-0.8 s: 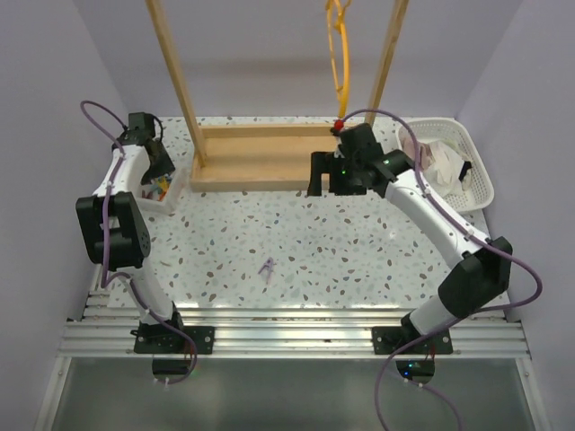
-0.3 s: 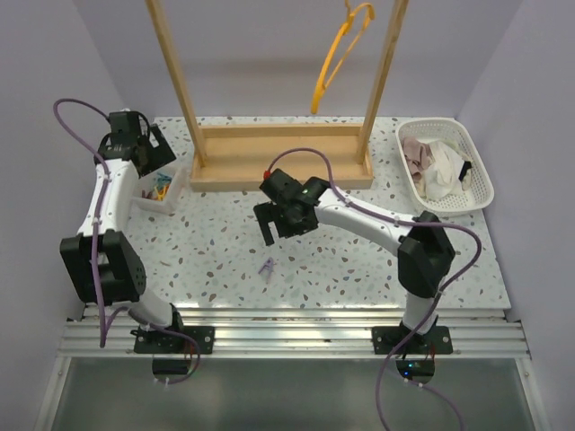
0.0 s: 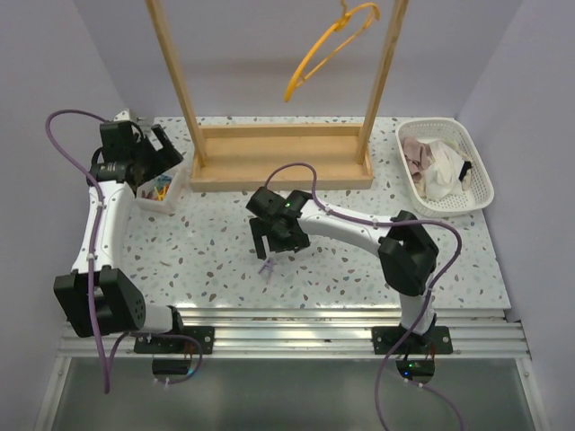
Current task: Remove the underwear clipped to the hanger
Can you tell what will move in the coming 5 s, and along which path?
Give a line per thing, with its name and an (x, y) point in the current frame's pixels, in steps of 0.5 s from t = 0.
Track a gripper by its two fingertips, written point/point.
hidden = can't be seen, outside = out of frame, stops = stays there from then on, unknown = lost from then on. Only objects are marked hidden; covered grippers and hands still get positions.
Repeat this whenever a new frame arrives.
purple clothespin: (267, 268) (267, 268) (267, 268) (267, 268) (221, 207) (164, 157) (156, 176) hidden hidden hidden hidden
orange plastic hanger: (332, 47) (332, 50) (341, 53) (343, 53) (342, 52) (352, 51) (354, 51) (349, 51) (354, 49) stops
robot's left gripper: (153, 173)/(181, 157) (217, 196)/(244, 194) (252, 251)/(278, 260) (263, 261)/(274, 267) (253, 242)/(258, 243) (149, 145)/(153, 143) (143, 172)/(166, 162) (167, 151)/(196, 140) (216, 149)/(238, 145) (224, 144)/(243, 142) unknown
robot's right gripper: (266, 257)/(295, 250) (290, 244)/(322, 249) (361, 218)/(393, 234) (372, 229)/(404, 245) (374, 231)/(407, 246) (362, 230)/(395, 241) (360, 232)/(393, 241) (358, 214)/(392, 219) (374, 170)/(412, 171) (397, 156)/(437, 154) unknown

